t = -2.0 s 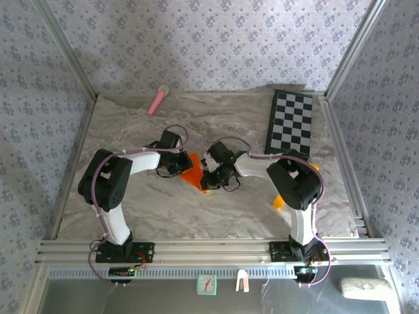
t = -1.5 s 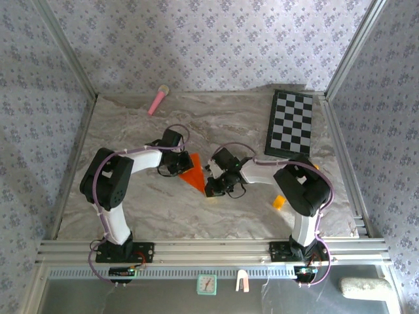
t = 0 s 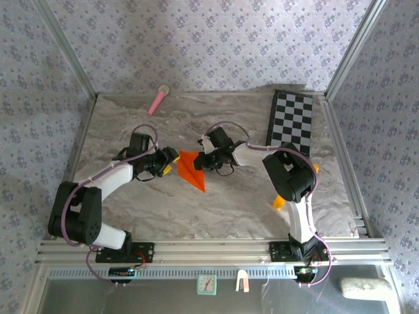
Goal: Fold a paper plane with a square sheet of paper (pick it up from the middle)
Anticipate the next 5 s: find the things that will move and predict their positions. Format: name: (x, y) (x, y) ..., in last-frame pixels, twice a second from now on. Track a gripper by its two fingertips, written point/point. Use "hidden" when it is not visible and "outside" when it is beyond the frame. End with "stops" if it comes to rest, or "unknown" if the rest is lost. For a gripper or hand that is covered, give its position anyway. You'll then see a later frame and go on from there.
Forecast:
orange paper sheet: (192, 169) (187, 150) (186, 141) (186, 139) (183, 139) (179, 139) (164, 152) (179, 159) (180, 163) (184, 163) (188, 162)
robot's left gripper: (171, 167)/(178, 157) (178, 155)/(184, 144) (187, 146)/(190, 141) (189, 144)/(190, 142) (188, 147)/(189, 146) (181, 146)/(183, 145) (172, 159)/(173, 160) (179, 164)/(182, 167) (189, 172)/(197, 175) (181, 164)/(194, 163) (172, 165)/(186, 160)
robot's right gripper: (195, 167)/(195, 167) (191, 144)/(191, 144) (188, 139)/(188, 139) (189, 137)/(189, 138) (198, 134)/(201, 137) (226, 139)/(238, 141) (240, 143)/(254, 146) (242, 146)/(257, 149) (244, 144)/(258, 149) (240, 145)/(253, 150) (232, 151)/(245, 156)

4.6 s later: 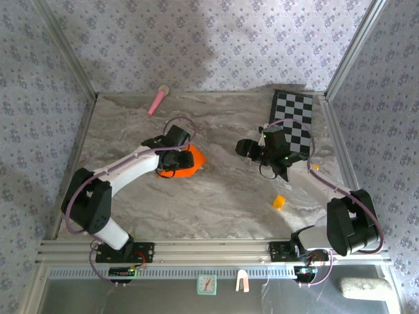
orange paper sheet: (185, 162) (189, 162) (192, 162) (195, 165) (198, 167) (198, 167) (199, 167) (204, 163) (211, 160) stops
robot's left gripper: (176, 165)/(189, 163) (173, 165)/(186, 160) (180, 167)/(190, 158) (188, 175)/(196, 164) (189, 175)/(196, 164) (189, 175)/(196, 164) (188, 175)/(196, 164) (178, 169)/(195, 161) (185, 170)/(201, 175) (198, 171)/(208, 180) (202, 172)/(208, 178)
robot's right gripper: (238, 147)/(251, 151) (230, 152)/(243, 157) (211, 163)/(220, 169) (209, 170)/(215, 176) (205, 172)/(211, 177) (202, 169)/(206, 173) (204, 172)/(205, 172) (211, 165)/(211, 165) (217, 166)/(217, 166) stops

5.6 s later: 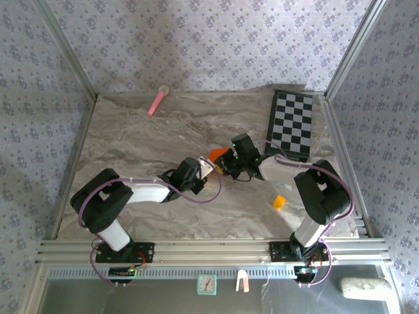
robot's left gripper: (203, 174)/(205, 176) (204, 177)/(204, 177) (204, 179)/(205, 179) (206, 180)/(206, 180) stops
robot's right gripper: (215, 165)/(217, 167) (219, 159)/(228, 171) (225, 155)/(235, 168) (227, 158)/(237, 170) (224, 157)/(234, 167) (216, 162)/(225, 168) (209, 167)/(217, 172) (205, 166)/(211, 171) stops

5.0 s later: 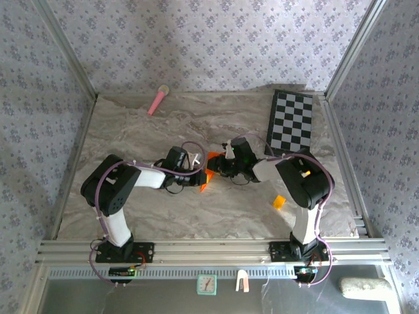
robot's left gripper: (208, 180)/(208, 180) (208, 180)/(208, 180) (208, 180)/(208, 180) (208, 180)/(208, 180) (207, 180)/(208, 180) (203, 184)/(204, 184) (197, 183)/(201, 182) (205, 182)/(206, 182) (206, 184)/(207, 184) stops

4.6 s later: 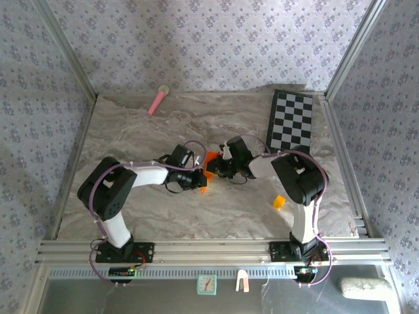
robot's left gripper: (207, 186)/(208, 185) (208, 187)/(208, 186) (207, 187)/(208, 187) (207, 188)/(207, 188) (206, 190)/(206, 190) (205, 193)/(205, 193) (200, 195)/(200, 195) (202, 187)/(203, 187) stops

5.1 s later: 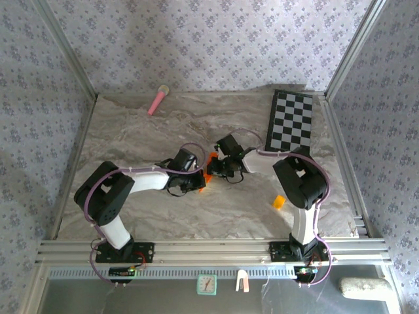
orange paper sheet: (211, 168) (212, 168) (213, 168) (214, 168) (215, 168) (214, 169) (213, 170) (212, 171) (212, 171) (205, 171) (196, 171)
robot's left gripper: (204, 185)/(204, 185) (204, 186)/(204, 186) (204, 186)/(204, 186) (204, 186)/(204, 186) (203, 187)/(204, 187) (183, 163)/(196, 158) (151, 159)/(172, 153) (146, 163)/(167, 157) (146, 163)/(167, 157) (144, 164)/(163, 155) (151, 168)/(164, 157)
robot's right gripper: (209, 173)/(211, 173) (214, 169)/(215, 169) (222, 162)/(223, 162) (228, 155)/(229, 156) (233, 149)/(235, 150) (235, 142)/(246, 145) (209, 163)/(224, 167) (213, 168)/(224, 172) (218, 171)/(224, 173) (213, 164)/(213, 164) (188, 159)/(188, 159)

